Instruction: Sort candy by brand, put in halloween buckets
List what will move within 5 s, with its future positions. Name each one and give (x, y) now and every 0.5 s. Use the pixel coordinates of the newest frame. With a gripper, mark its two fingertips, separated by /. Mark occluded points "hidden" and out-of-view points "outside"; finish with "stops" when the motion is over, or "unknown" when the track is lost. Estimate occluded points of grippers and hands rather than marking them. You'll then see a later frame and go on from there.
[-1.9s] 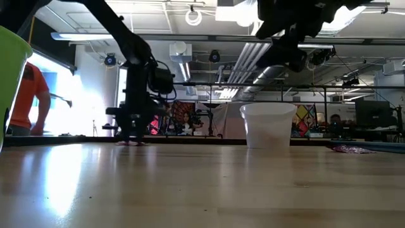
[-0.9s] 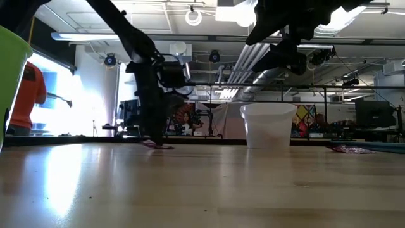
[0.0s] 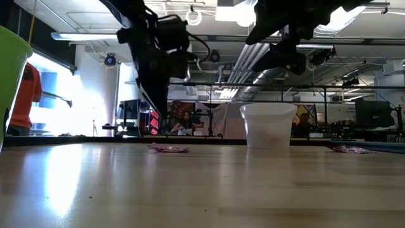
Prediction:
pink candy packet: (167, 149) (167, 149) (170, 148) (184, 148) (183, 148) (182, 149) (181, 149) (181, 149) (181, 149) (182, 148) (179, 141)
robot's left gripper: (164, 118)/(165, 116) (168, 136)/(159, 138) (171, 150)/(161, 152) (171, 162)/(169, 163) (175, 136)/(175, 136) (177, 93)/(177, 93) (184, 127)/(182, 125) (186, 131)/(185, 129) (188, 135)/(186, 137) (186, 152)/(184, 157) (185, 156)/(184, 158)
robot's right gripper: (247, 46)/(253, 70) (244, 45)/(252, 70) (241, 49)/(250, 71) (240, 51)/(250, 72) (242, 53)/(250, 73) (242, 53)/(250, 73) (241, 55)/(249, 75) (241, 55)/(249, 75) (241, 56)/(249, 75) stops

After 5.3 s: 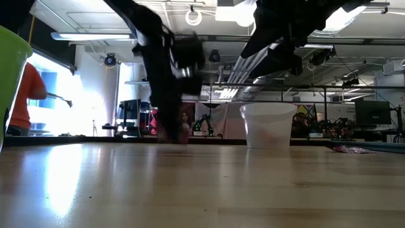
pink candy packet: (173, 132) (143, 41) hidden hidden hidden hidden hidden hidden hidden hidden hidden
pink candy packet: (352, 149) (352, 149) (352, 149) (352, 149) (352, 149) (352, 149) (348, 149) (316, 151) (229, 151) (173, 151) (166, 151)
robot's left gripper: (175, 142)/(175, 142) (153, 45)/(153, 45) outside outside outside (191, 48)/(192, 48) (233, 50)/(233, 50) (198, 37)/(198, 37) outside outside (165, 57)/(165, 56)
robot's right gripper: (243, 58)/(250, 77) (240, 66)/(246, 79) (241, 55)/(246, 73) outside/(247, 16) (264, 36)/(274, 58) (337, 136)/(337, 136) (346, 149)/(346, 149) (311, 152)/(311, 152) (225, 151)/(225, 151) (178, 107)/(178, 107) (257, 94)/(257, 94)

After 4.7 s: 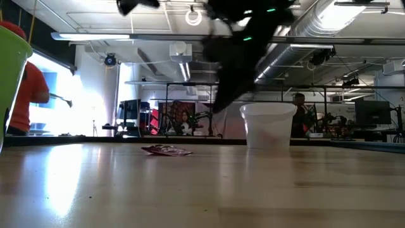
pink candy packet: (166, 151) (166, 151) (166, 151) (164, 149) (161, 146) (129, 113) (56, 10) hidden hidden hidden hidden
robot's left gripper: (160, 5)/(160, 5) (166, 83)/(166, 78) (177, 115)/(169, 107) (182, 145)/(172, 148) (170, 164)/(164, 169) (156, 121)/(156, 121) outside outside outside outside (162, 4)/outside
robot's right gripper: (213, 112)/(213, 112) (267, 86)/(267, 86) (275, 91)/(275, 91) (284, 99)/(284, 99) (285, 99)/(285, 99) (287, 100)/(287, 100) (285, 99)/(285, 99) (266, 83)/(266, 83) (284, 22)/(284, 22) outside outside

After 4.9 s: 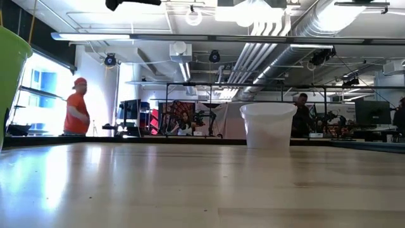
magenta candy packet: hidden hidden hidden (366, 168) (316, 162) (298, 160) (298, 160) (256, 158) (204, 157) (151, 155) (140, 155)
robot's left gripper: (161, 2)/outside (163, 3)/outside (164, 3)/outside (164, 3)/outside (164, 3)/outside (164, 3)/outside (164, 3)/outside (164, 5)/outside (149, 27)/outside (105, 41)/(101, 15) (115, 85)/(116, 73)
robot's right gripper: outside outside outside outside (276, 142)/(276, 142) (246, 133)/(246, 133) (308, 101)/(308, 101) (310, 144)/(310, 144) (224, 163)/(224, 163) (161, 143)/(161, 143) (238, 95)/(238, 95)

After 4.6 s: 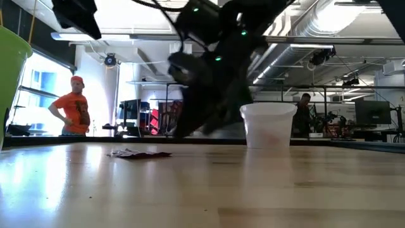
magenta candy packet: (140, 155) (140, 155) (140, 155) (141, 155) (142, 155) (142, 155) (142, 155) (143, 154) (150, 125) hidden hidden
robot's left gripper: (101, 38)/(96, 14) (127, 102)/(134, 92) (127, 151)/(139, 146) (137, 150)/(155, 142) (153, 148)/(172, 140) (137, 130)/(149, 124) (136, 139)/(150, 138) (127, 164)/(139, 171) (137, 157)/(137, 157) (138, 33)/(138, 33) outside
robot's right gripper: (176, 137)/(176, 137) (258, 93)/(258, 93) (299, 108)/(299, 108) (290, 100)/(290, 100) (290, 100)/(290, 100) (290, 100)/(290, 100) (285, 102)/(285, 102) (286, 103)/(286, 103) (287, 104)/(287, 104) (287, 107)/(287, 107) (291, 111)/(291, 111)

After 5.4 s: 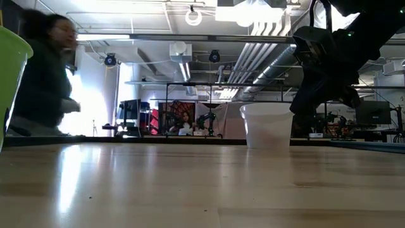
robot's left gripper: outside outside (148, 27)/(149, 26) (130, 42)/(130, 42) (120, 65)/(120, 65) (120, 64)/(120, 64) (120, 65)/(120, 65) (119, 66)/(119, 66) (118, 64)/(118, 64) (106, 34)/(106, 34) (104, 28)/(104, 28)
robot's right gripper: (292, 111)/(292, 111) (293, 112)/(293, 112) (265, 79)/(265, 79) (248, 43)/(248, 43) (254, 7)/(254, 7) (276, 28)/(276, 28) (306, 35)/(306, 35) (301, 85)/(301, 85) (313, 100)/(313, 100) (315, 48)/(315, 48) (314, 56)/(314, 56)

